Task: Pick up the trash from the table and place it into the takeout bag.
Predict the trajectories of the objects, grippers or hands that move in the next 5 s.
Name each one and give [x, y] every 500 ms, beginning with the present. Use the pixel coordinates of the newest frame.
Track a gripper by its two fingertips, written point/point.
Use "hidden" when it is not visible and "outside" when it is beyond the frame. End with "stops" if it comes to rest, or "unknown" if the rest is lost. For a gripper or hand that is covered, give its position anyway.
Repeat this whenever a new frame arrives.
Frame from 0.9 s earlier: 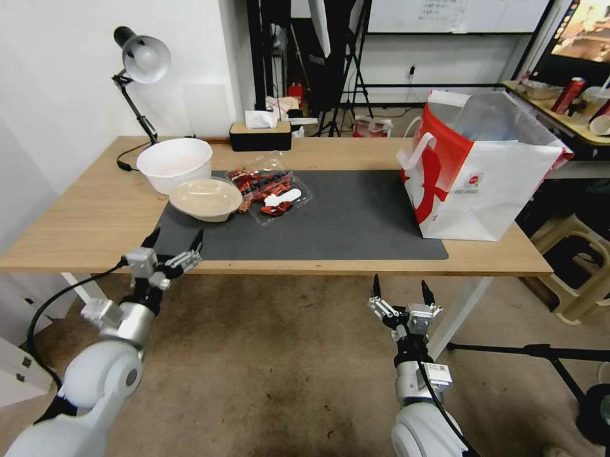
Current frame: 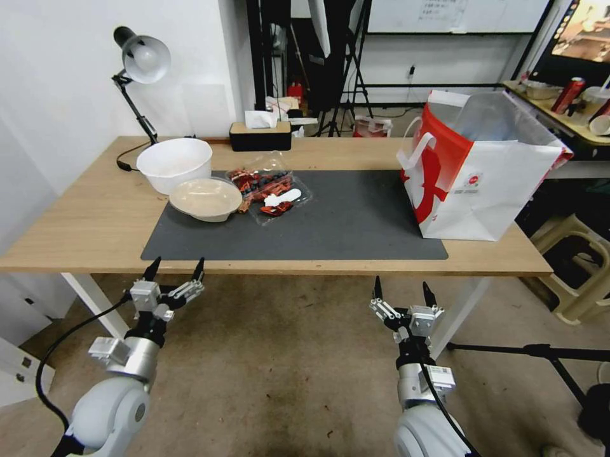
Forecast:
beige paper bowl: [206, 199] [206, 199] [206, 199] [206, 199] [209, 198] [221, 188] [249, 146] [320, 104] [417, 70] [498, 60] hidden
robot's left gripper: [161, 259]/[202, 260] [185, 237]/[221, 233] [185, 221]/[216, 209] [189, 219]/[215, 205] [200, 216]/[210, 210] [201, 204]/[202, 204] [227, 152]/[227, 152] [287, 108]/[287, 108] [388, 81]/[389, 81] [455, 66]/[455, 66] [491, 81]/[496, 83]

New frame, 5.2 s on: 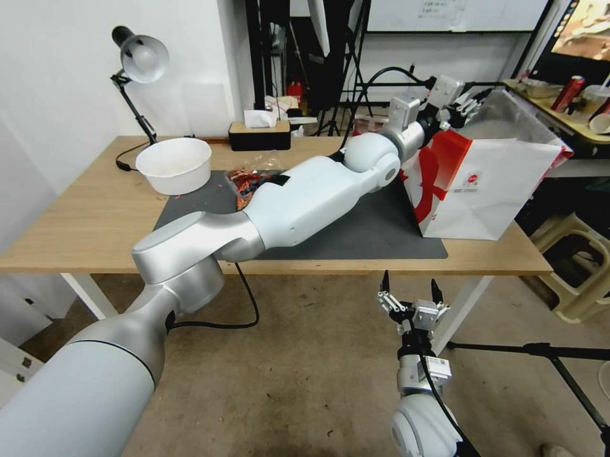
robot's left gripper: [480, 82]/[494, 88] [419, 73]/[459, 84] [344, 97]/[382, 106] [277, 116]/[312, 121] [224, 147]/[258, 150] [186, 173]/[221, 174] [161, 209]/[198, 209] [147, 232]/[185, 231] [135, 258]/[176, 258] [136, 270]/[177, 271] [136, 270]/[178, 271]
robot's right gripper: [431, 280]/[386, 272] [432, 281]/[387, 273] [436, 282]/[390, 273] [432, 281]/[386, 274] [428, 282]/[383, 274] [423, 283]/[378, 276] [423, 285]/[378, 278] [423, 285]/[379, 279] [421, 283]/[376, 277] stops

